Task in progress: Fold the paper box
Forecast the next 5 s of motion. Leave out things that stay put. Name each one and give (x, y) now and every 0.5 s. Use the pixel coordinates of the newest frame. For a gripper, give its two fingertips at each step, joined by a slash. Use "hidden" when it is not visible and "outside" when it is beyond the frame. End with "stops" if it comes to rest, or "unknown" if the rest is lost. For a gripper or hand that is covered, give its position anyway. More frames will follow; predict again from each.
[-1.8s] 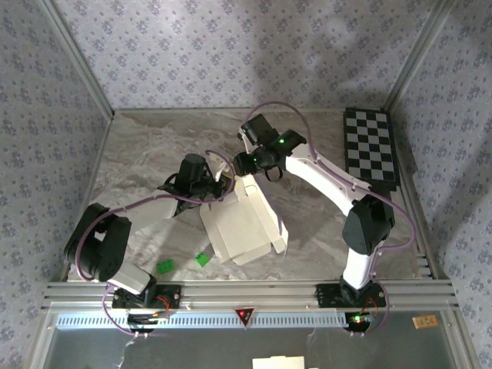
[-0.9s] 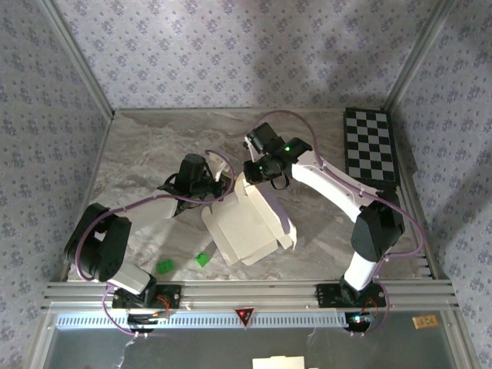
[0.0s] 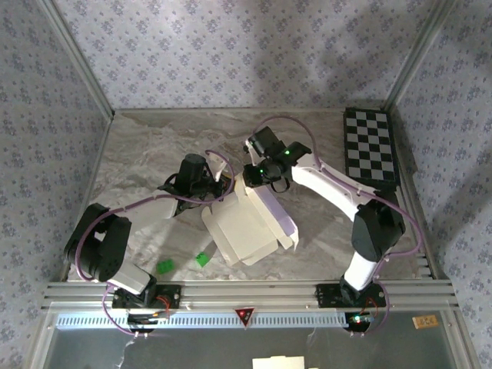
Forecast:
robot's left gripper: (235, 182)/(236, 182) (235, 182)/(236, 182) (236, 183)/(236, 183) (235, 182)/(242, 187) (234, 156)/(244, 160) (241, 174)/(246, 175) (235, 178)/(242, 180) (217, 177)/(226, 181) (220, 186)/(228, 192) (233, 182)/(237, 188) (236, 180)/(238, 182)
robot's right gripper: (248, 181)/(252, 180) (257, 171)/(268, 170) (257, 185)/(264, 184) (256, 183)/(263, 183) (256, 183)/(262, 183) (256, 182)/(263, 182) (253, 179)/(259, 178) stops

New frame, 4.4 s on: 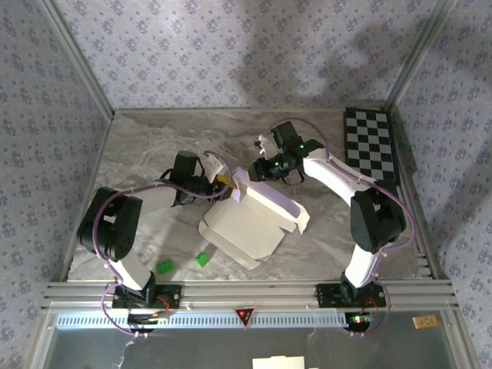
purple and cream paper box: (252, 215) (250, 215) (248, 214) (246, 214) (247, 212) (249, 210) (251, 208) (251, 206) (251, 205) stops
robot's left gripper: (229, 182)/(235, 189) (236, 181)/(238, 184) (236, 179)/(237, 180) (232, 179)/(237, 183) (236, 178)/(241, 181) (237, 178)/(238, 178) (228, 173)/(235, 177) (233, 165)/(240, 169) (235, 165)/(243, 169) (241, 163)/(249, 167) (245, 162)/(247, 163)
robot's right gripper: (249, 178)/(255, 178) (251, 176)/(257, 176) (249, 176)/(256, 177) (246, 179)/(253, 179) (246, 178)/(253, 179) (246, 174)/(254, 174) (255, 170)/(265, 170) (263, 170)/(274, 171) stops

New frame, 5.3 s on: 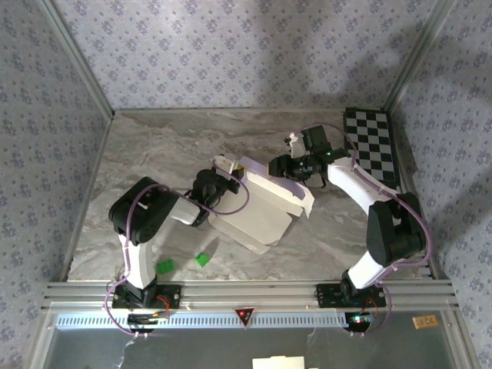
purple and cream paper box: (257, 201) (241, 195) (247, 203) (247, 203) (247, 203) (247, 203) (248, 203) (248, 202) (247, 200) (248, 205) (250, 210)
robot's left gripper: (241, 163)/(242, 164) (207, 164)/(209, 164) (207, 180)/(219, 182) (197, 173)/(214, 174) (189, 158)/(207, 156) (206, 170)/(219, 167) (211, 175)/(221, 172) (212, 175)/(221, 172) (205, 180)/(217, 176) (202, 174)/(219, 175) (216, 180)/(234, 188)
robot's right gripper: (269, 172)/(278, 174) (286, 159)/(298, 160) (281, 165)/(294, 165) (278, 167)/(294, 169) (270, 168)/(286, 171) (266, 168)/(278, 174) (263, 165)/(271, 171) (262, 163)/(265, 165) (257, 159)/(258, 160) (248, 165)/(249, 166) (251, 166)/(258, 172)

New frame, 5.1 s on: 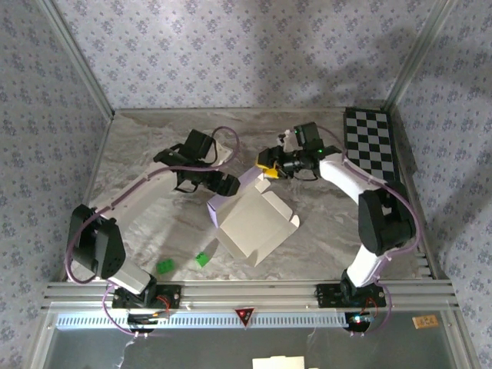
robot's right gripper: (256, 164)/(263, 171) (275, 175)/(284, 181) (268, 185)/(271, 188) (273, 195)/(274, 196) (272, 194)/(272, 194) (272, 192)/(272, 192) (270, 185)/(273, 188) (267, 182)/(272, 187) (265, 179)/(269, 183) (261, 178)/(265, 181) (265, 174)/(269, 178)

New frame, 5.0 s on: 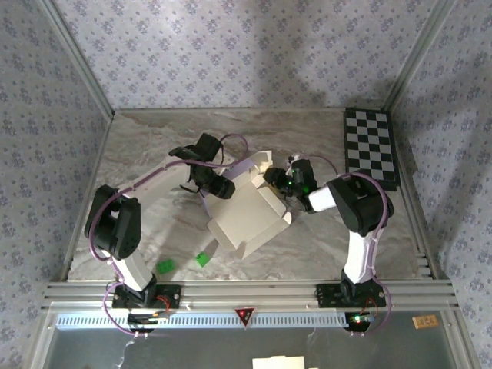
robot's right gripper: (264, 174)/(269, 178) (260, 172)/(263, 175) (252, 176)/(255, 178) (248, 178)/(251, 181) (247, 183)/(249, 184) (247, 184)/(249, 185) (259, 184)/(264, 186) (276, 172)/(285, 171) (274, 168)/(283, 163) (272, 171)/(275, 169) (271, 170)/(271, 170)

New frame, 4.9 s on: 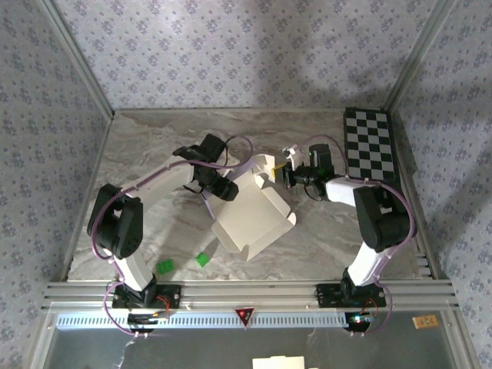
purple and cream paper box: (248, 205) (245, 209) (243, 214) (242, 218) (243, 219) (243, 219) (245, 219) (244, 222) stops
robot's left gripper: (220, 188)/(232, 195) (219, 188)/(231, 195) (219, 189)/(232, 197) (220, 190)/(234, 199) (218, 179)/(236, 187) (217, 191)/(226, 194) (220, 192)/(228, 193) (221, 188)/(232, 189) (226, 166)/(248, 167) (227, 175)/(251, 176) (231, 179)/(252, 179)
robot's right gripper: (272, 171)/(272, 171) (268, 175)/(268, 175) (263, 181)/(263, 181) (264, 190)/(265, 190) (264, 190)/(265, 190) (263, 190)/(264, 190) (257, 195)/(258, 195) (253, 197)/(253, 197) stops

